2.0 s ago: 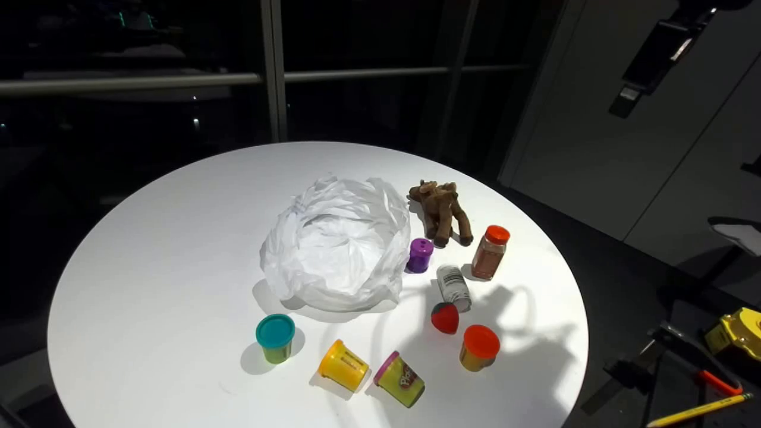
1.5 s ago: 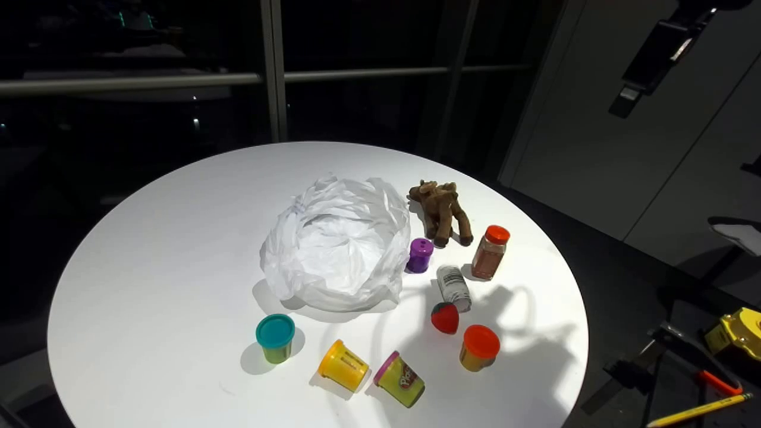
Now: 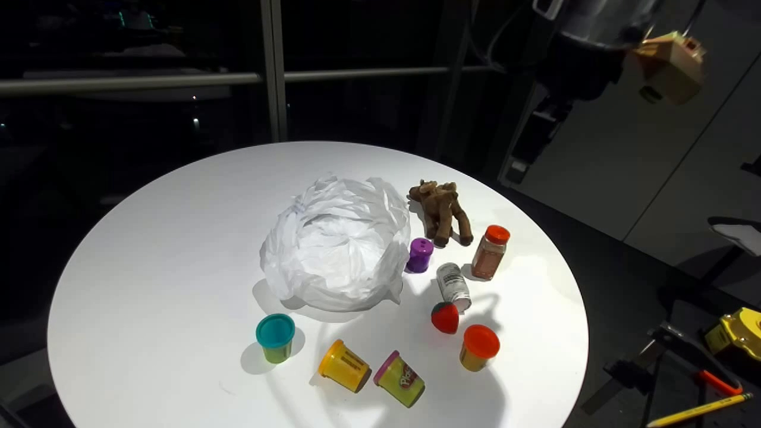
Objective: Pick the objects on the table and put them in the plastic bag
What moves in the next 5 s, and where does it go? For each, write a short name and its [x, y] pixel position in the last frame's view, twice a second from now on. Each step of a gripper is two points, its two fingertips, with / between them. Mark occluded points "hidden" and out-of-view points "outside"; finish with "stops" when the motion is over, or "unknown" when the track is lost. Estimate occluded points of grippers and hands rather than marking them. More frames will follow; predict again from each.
small purple container: [420, 256] [420, 256] [420, 256] [420, 256] [422, 253] [431, 233] [409, 193] [375, 199] [356, 209] [345, 213] [345, 215]
gripper: [537, 150]/[518, 177] [466, 218]/[455, 250] [446, 226]/[434, 256] [432, 231]/[420, 260] [430, 240]/[421, 258] [436, 227]/[428, 241] [426, 172]/[409, 186] [385, 194]/[364, 205] [366, 199]/[345, 205] [358, 210]/[336, 215] [370, 194]/[330, 199]

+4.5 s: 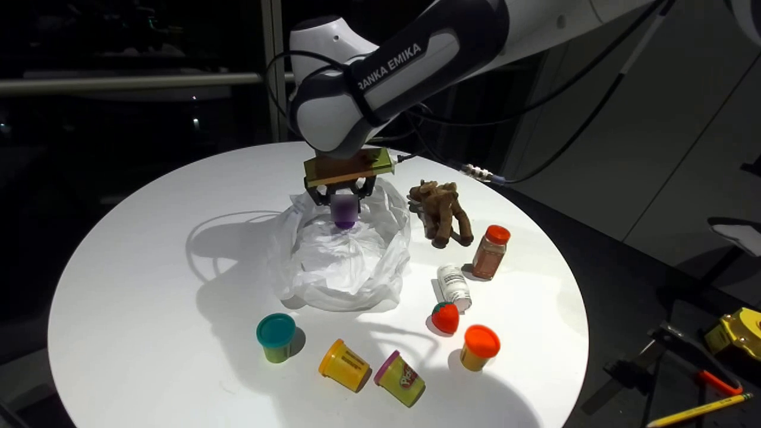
gripper: [358, 210]/[336, 215] [369, 196]/[330, 201] [393, 172]/[349, 179] [420, 176]/[372, 183] [468, 214]/[420, 225] [536, 264]/[486, 278] [544, 265]/[499, 278] [535, 267]/[489, 278] [482, 263]/[434, 269] [485, 267]/[439, 275] [479, 274]/[435, 283]

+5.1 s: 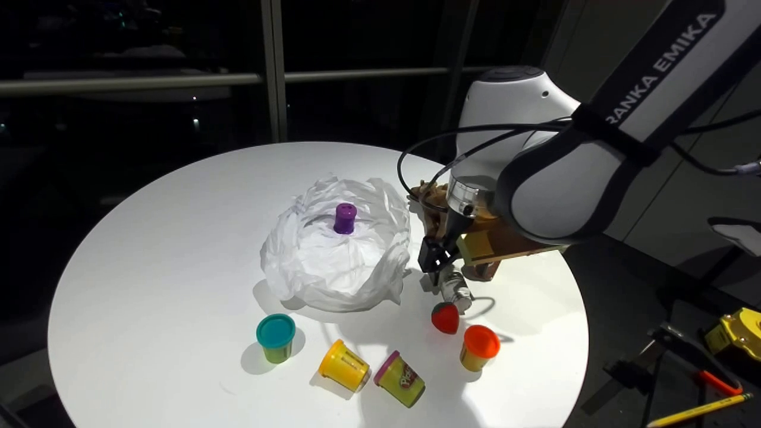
white labelled bottle: [453, 288] [455, 285] [449, 260] [416, 199] [383, 205] [375, 216] [373, 222] stops
gripper: [478, 274]/[435, 283] [461, 277]/[439, 281] [466, 252]/[442, 255] [425, 181]/[400, 183] [392, 200]/[369, 203] [385, 210]/[364, 212] [385, 203]/[347, 205] [392, 177]/[349, 183] [437, 192]/[391, 210] [458, 245]/[419, 271] [466, 272]/[433, 299]

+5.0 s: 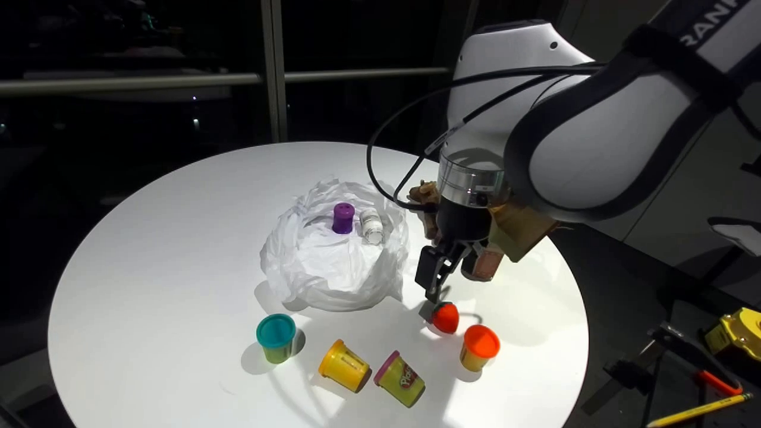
red toy strawberry: [445, 317] [445, 317] [446, 317] [444, 317] [442, 295] [394, 204] [344, 200] [335, 216] [326, 231] stops
gripper: [466, 272]/[433, 299] [467, 294]/[438, 321] [469, 302]/[441, 330] [455, 308]/[436, 325] [450, 287]/[432, 300] [403, 195]/[381, 205] [357, 195]/[334, 202] [339, 208]/[317, 215] [339, 227]/[317, 234] [340, 207]/[297, 219] [316, 216]/[264, 236]

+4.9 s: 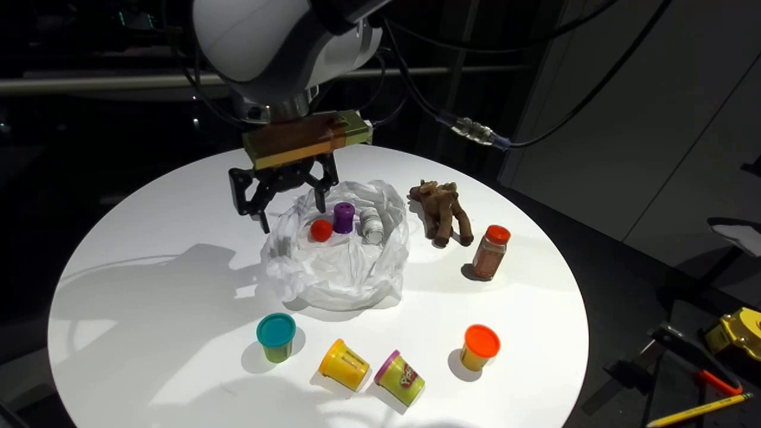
Play-Doh tub with teal lid: [276, 338] [276, 338] [276, 338] [276, 338] [274, 334] [282, 285] [307, 210] [315, 227] [320, 240] [316, 244] [313, 247]
gripper: [321, 210]/[270, 228] [304, 264]/[244, 291] [317, 302]/[259, 335] [308, 316]/[249, 347] [293, 329]/[259, 347] [299, 271]/[267, 286] [328, 203]/[300, 213] [349, 227]/[324, 236] [334, 238]/[307, 245] [328, 241]/[299, 249] [317, 213]/[268, 232]

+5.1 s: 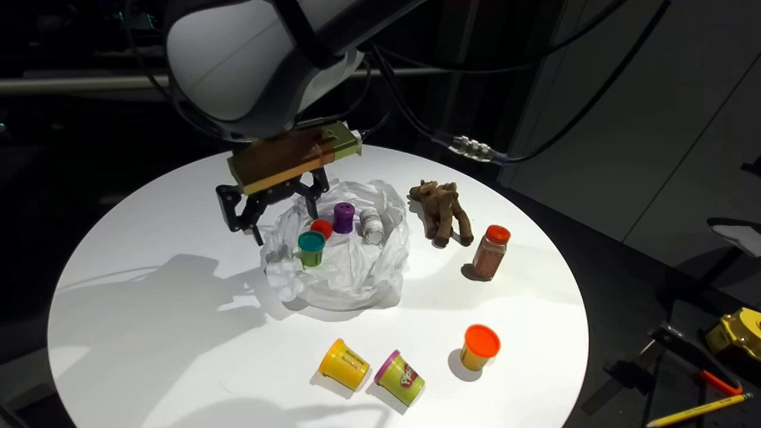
Play-Doh tub with yellow lid: [344, 366] [344, 366] [344, 366] [344, 366] [345, 365] [351, 356] [355, 345] [355, 346] [347, 326] [333, 285] [339, 224]
gripper: [312, 216]/[263, 240] [334, 276]/[286, 317] [374, 319]/[336, 373] [374, 336]/[342, 395] [365, 347]/[333, 407] [364, 336]/[349, 362] [369, 325]/[349, 361] [370, 328]/[343, 376] [350, 341]/[335, 366] [338, 282]/[320, 300] [348, 225]/[329, 236]

